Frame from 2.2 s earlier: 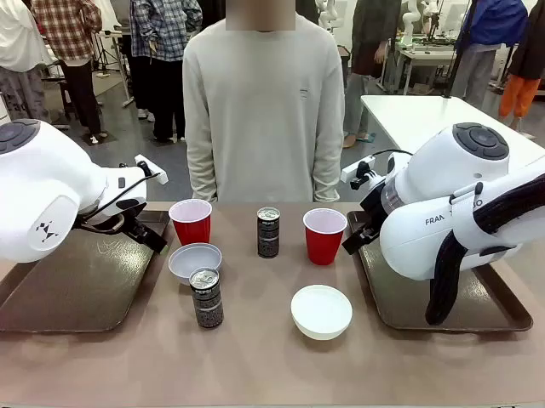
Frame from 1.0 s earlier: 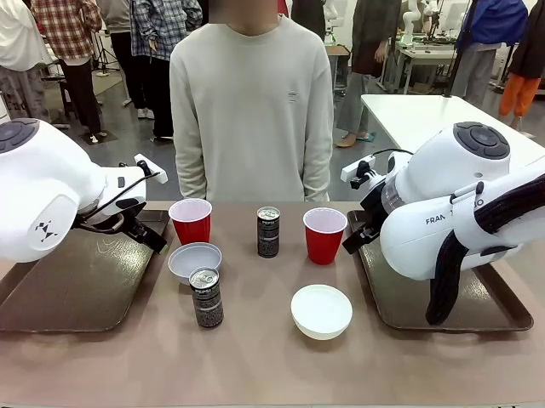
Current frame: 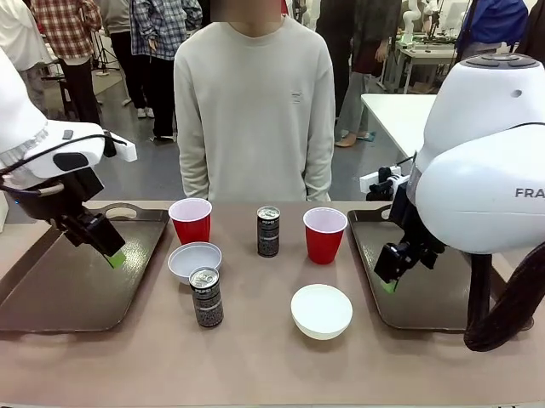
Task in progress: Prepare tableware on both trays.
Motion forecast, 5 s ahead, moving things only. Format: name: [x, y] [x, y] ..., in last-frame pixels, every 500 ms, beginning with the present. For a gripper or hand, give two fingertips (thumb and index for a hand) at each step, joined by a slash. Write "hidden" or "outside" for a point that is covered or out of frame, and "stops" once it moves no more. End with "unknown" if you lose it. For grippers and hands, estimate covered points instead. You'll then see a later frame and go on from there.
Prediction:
red plastic cup: [324, 235] [324, 235] [324, 235] [324, 235] [324, 235] [324, 235] [324, 235] [331, 234] [365, 226] [399, 219] [423, 224]
hand on the right: outside outside outside outside outside outside outside [315, 198]/[339, 208] [346, 203]/[374, 208] [378, 208]/[408, 208] [402, 218]/[430, 212]
robot's left gripper: [120, 263]/[85, 244] [124, 243]/[91, 232] [91, 168]/[70, 188] [41, 179]/[26, 205] outside outside outside [1, 202]/outside [105, 214]/[66, 211] [166, 266]/[127, 258] [172, 263]/[134, 255]
robot's right gripper: [426, 265]/[388, 287] [416, 263]/[382, 274] [477, 234]/[467, 207] [505, 240]/[502, 206] [522, 248]/[523, 211] stops

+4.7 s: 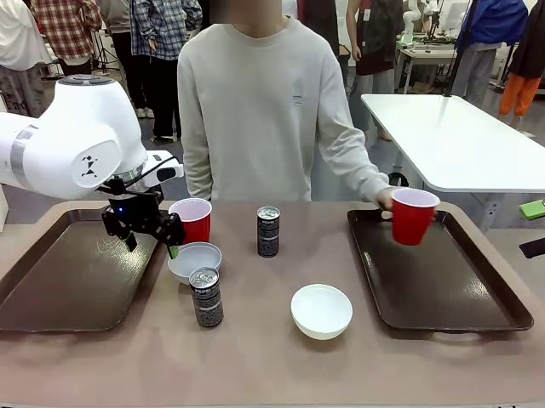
red plastic cup: [413, 216] [426, 227] stops
red plastic cup: [192, 224] [192, 224] [192, 224] [192, 224] [192, 224] [192, 224] [190, 224] [208, 164] [233, 110] [160, 162] [94, 217]
greyish-white plastic bowl: [195, 263] [195, 263] [195, 263] [191, 261] [169, 249] [147, 238] [115, 238] [71, 246] [59, 245] [69, 246] [57, 254]
hand on the left: outside outside outside outside outside [216, 205]/[158, 201] [212, 213]/[165, 222] [207, 170]/[215, 171] [214, 125]/[257, 120] [168, 159]/[160, 165] [122, 198]/[77, 201]
hand on the right: [390, 210]/[422, 208] [404, 214]/[427, 207] [398, 185]/[407, 181] outside outside outside outside outside outside outside outside
robot's left gripper: [175, 257]/[136, 251] [177, 261]/[139, 254] [177, 266]/[161, 264] [174, 263]/[167, 262] [174, 263]/[172, 263] [134, 231]/[132, 231] [108, 230]/[106, 230] [27, 246]/[25, 246] [25, 237]/[23, 237] [46, 246]/[44, 245] [18, 256]/[15, 255]

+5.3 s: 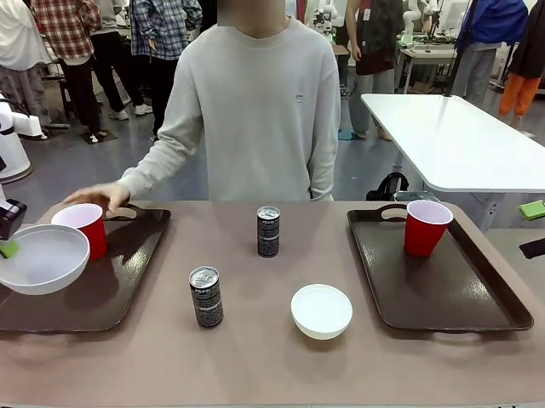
black Pepsi can: [268, 232] [268, 232] [268, 232] [268, 232] [268, 232] [268, 232] [268, 232] [268, 232] [273, 229] [298, 217] [388, 232]
greyish-white plastic bowl: [40, 259] [79, 241] [86, 272] [89, 275] [90, 282] stops
hand on the right: outside outside outside outside outside outside [302, 193]/[308, 206] [279, 212]/[283, 225] [264, 225]/[268, 237] [283, 218]/[295, 224] [372, 238]/[400, 237]
robot's left gripper: [11, 255]/[9, 254] [51, 241]/[49, 241] [59, 274]/[57, 275] [63, 276]/[62, 276] [85, 279]/[42, 284] [79, 272]/[46, 275] [92, 239]/[54, 255] [54, 196]/[28, 233] [9, 171]/outside stops
robot's right gripper: [524, 251]/[523, 214] [524, 251]/[523, 214] [524, 251]/[523, 214] [524, 251]/[523, 214] [524, 251]/[523, 214] [524, 251]/[523, 214] [524, 251]/[523, 214] [524, 251]/[524, 214] [525, 251]/[524, 214] [525, 251]/[524, 214] [511, 247]/[495, 226]

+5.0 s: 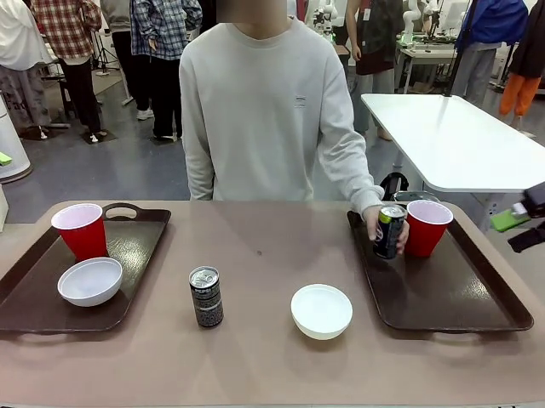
black Pepsi can: [206, 298] [206, 298] [206, 298] [206, 298] [206, 298] [206, 298] [206, 298] [208, 295] [221, 262] [267, 124] [258, 95]
white plastic bowl: [321, 312] [321, 312] [321, 312] [321, 312] [321, 312] [321, 312] [321, 312] [318, 312] [314, 310] [314, 303] [387, 245]
hand on the left: outside outside outside outside outside outside [219, 216]/[201, 230] [226, 271]/[188, 288] [232, 255]/[210, 270] [250, 112]/[283, 127] [240, 87]/[276, 88]
hand on the right: [372, 238]/[400, 237] [367, 222]/[392, 222] outside outside outside outside outside outside outside outside outside
robot's right gripper: [511, 247]/[495, 226] [475, 241]/[444, 231] [483, 238]/[453, 226] [415, 242]/[372, 239] [388, 284]/[341, 288] [389, 286]/[343, 291] [381, 312]/[337, 317] [347, 313]/[318, 314] [336, 310]/[329, 310] [340, 299]/[338, 300] [412, 245]/[409, 246]

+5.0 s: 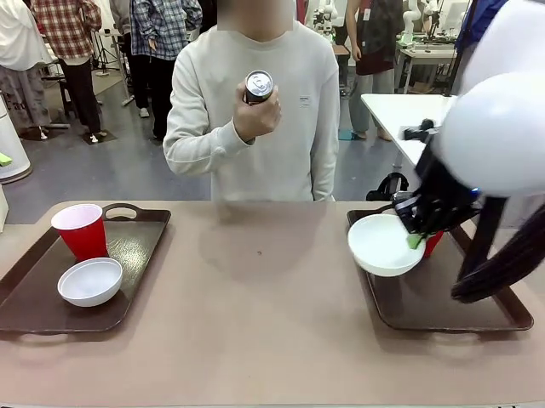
black Pepsi can: [258, 95] [207, 158] [127, 218] [129, 225] stops
white plastic bowl: [387, 245] [393, 247] [456, 243] [447, 269] [445, 273] [447, 281] [451, 292] stops
hand on the left: [240, 87]/[276, 88] [185, 157]/[218, 171] [140, 216]/[109, 214] [146, 222]/[112, 220] outside outside outside outside outside outside outside
robot's right gripper: [412, 245]/[409, 246] [424, 245]/[421, 245] [481, 247]/[479, 246] [471, 271]/[469, 271] [472, 267]/[470, 266] [473, 287]/[461, 285] [488, 281]/[456, 278] [510, 269]/[471, 268] [518, 268]/[475, 265] outside/[522, 185] outside

